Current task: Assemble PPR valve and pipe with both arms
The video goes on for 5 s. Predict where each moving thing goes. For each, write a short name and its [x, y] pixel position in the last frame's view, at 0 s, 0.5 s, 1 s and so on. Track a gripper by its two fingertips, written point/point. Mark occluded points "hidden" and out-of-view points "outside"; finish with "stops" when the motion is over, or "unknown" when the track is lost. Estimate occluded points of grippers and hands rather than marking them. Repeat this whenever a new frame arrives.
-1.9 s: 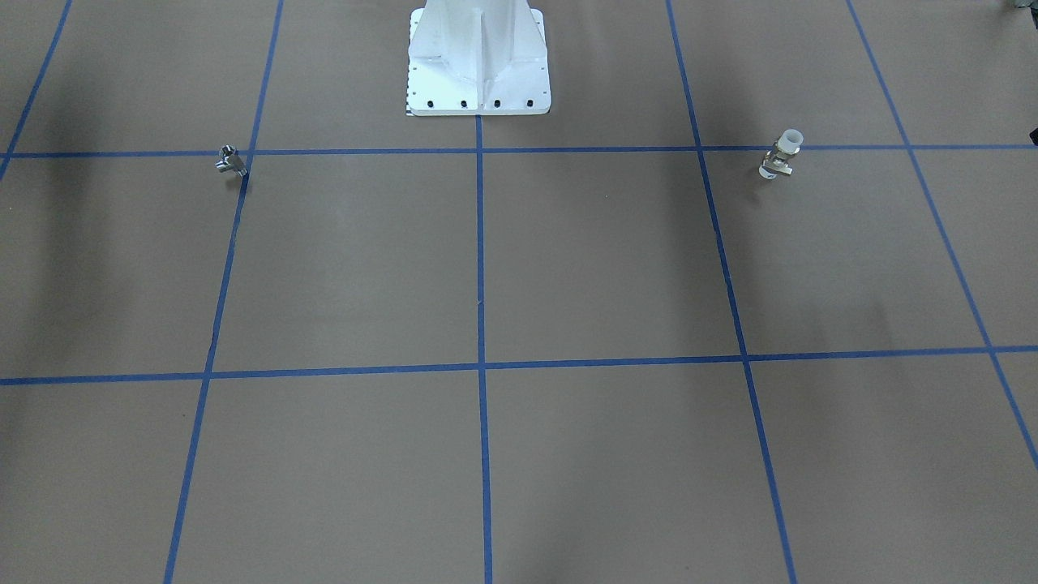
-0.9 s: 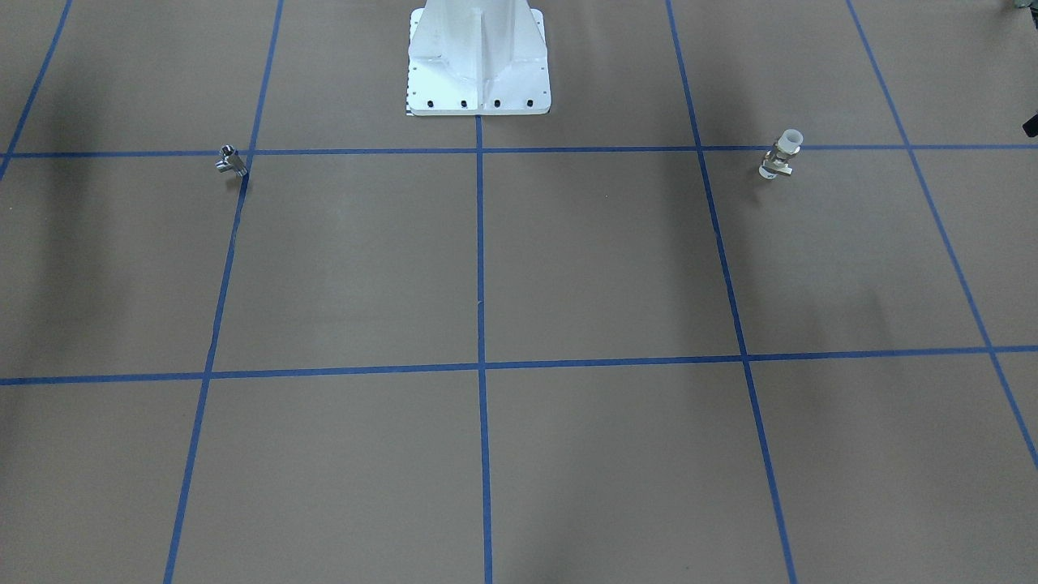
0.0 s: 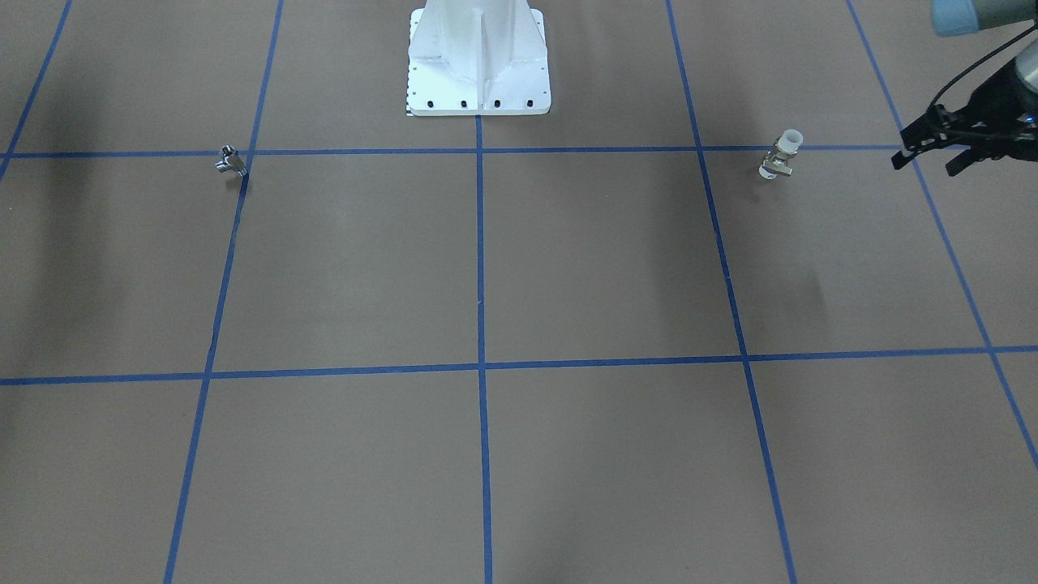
white PPR valve: [780, 156] [780, 156] [780, 156] [780, 156] [780, 156] [774, 157] [758, 165] [667, 204] [616, 225] hidden hidden
robot's left gripper: [948, 172]/[897, 165] [855, 167]/[803, 162] [821, 155]/[771, 150] [823, 146]/[774, 143] [814, 145]/[771, 141] [798, 147]/[775, 145] [772, 158]/[752, 155] [686, 185]/[664, 183] [589, 247]/[565, 246] [505, 313]/[480, 311] [490, 314]/[466, 312]

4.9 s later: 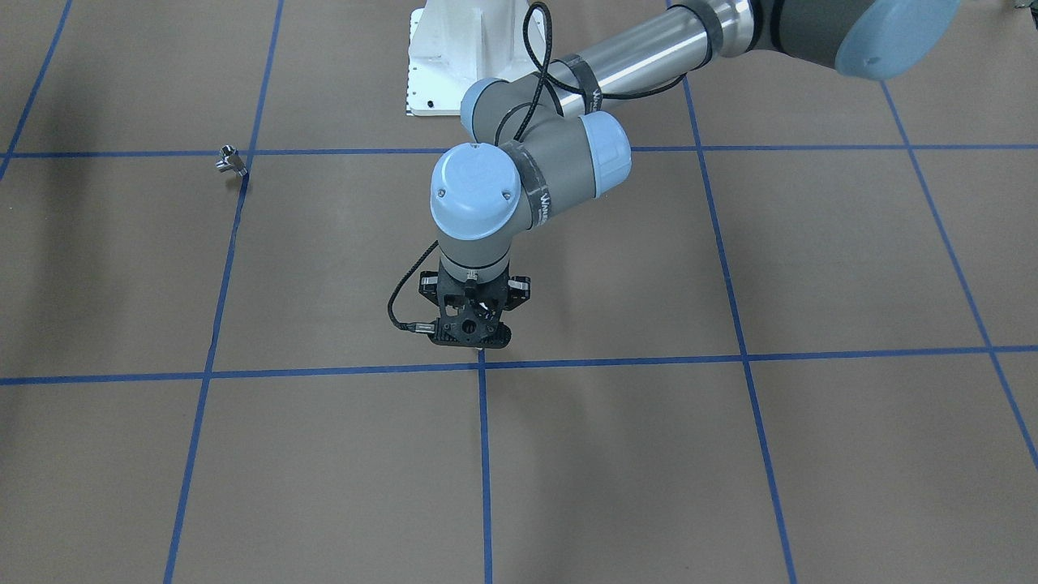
robot's left gripper: [491, 315]/[467, 313] [493, 313]/[469, 312] [495, 313]/[471, 311] [511, 307]/[453, 303] [553, 246]/[488, 240] [635, 201]/[569, 194] [676, 202]/[609, 196] [683, 209]/[617, 203] [687, 211]/[621, 205] stops
robot's right gripper: outside outside outside outside outside [22, 197]/outside [156, 197]/[100, 201] [226, 162]/[173, 165] [248, 151]/[197, 153] [260, 158]/[212, 158] [253, 165]/[220, 164]

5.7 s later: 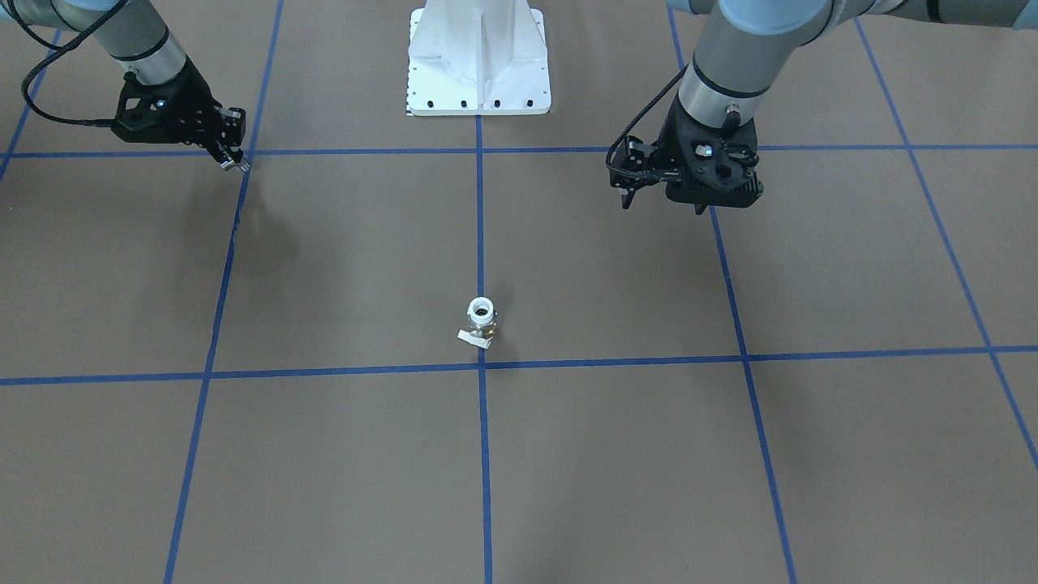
small chrome pipe fitting: [230, 161] [290, 198] [386, 252] [429, 279] [471, 305] hidden hidden hidden hidden hidden hidden
robot's left gripper: [696, 211]/[629, 205] [735, 217]/[668, 210] [794, 229]/[726, 219] stops
robot's right gripper: [245, 164]/[230, 163] [319, 213]/[303, 211] [416, 263]/[398, 259] [474, 306]/[455, 301] [483, 314]/[464, 309] [488, 307]/[469, 302] stops

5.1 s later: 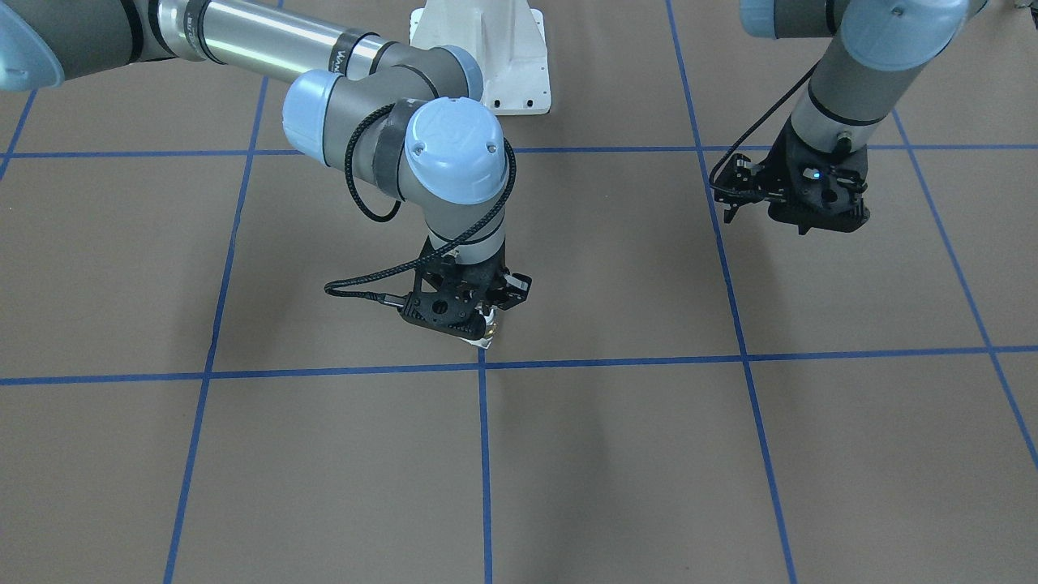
robot's left gripper: [799, 230]/[731, 219] [798, 229]/[730, 219] [798, 229]/[730, 218] [793, 227]/[726, 216] [793, 227]/[726, 215] [793, 227]/[725, 215] [796, 226]/[728, 214] [827, 221]/[757, 207] [916, 214]/[844, 195] [1011, 230]/[938, 207] outside/[1028, 209]
robot's right gripper: [490, 310]/[472, 305] [490, 311]/[472, 306] [492, 310]/[474, 305] [494, 311]/[476, 306] [493, 311]/[475, 307] [509, 313]/[460, 301] [506, 308]/[450, 295] [385, 269]/[322, 262] [196, 241]/[127, 241] [0, 224]/outside outside

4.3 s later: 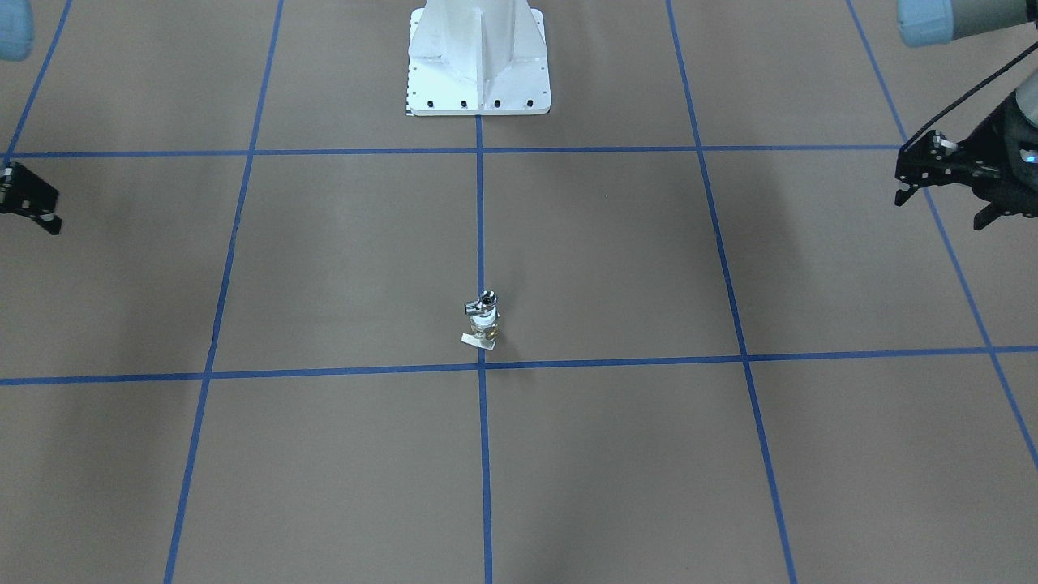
robot's left gripper: [973, 222]/[899, 200] outside/[1001, 215] outside outside outside outside outside outside outside stops
robot's right gripper: [63, 231]/outside outside outside outside outside outside outside outside outside stops

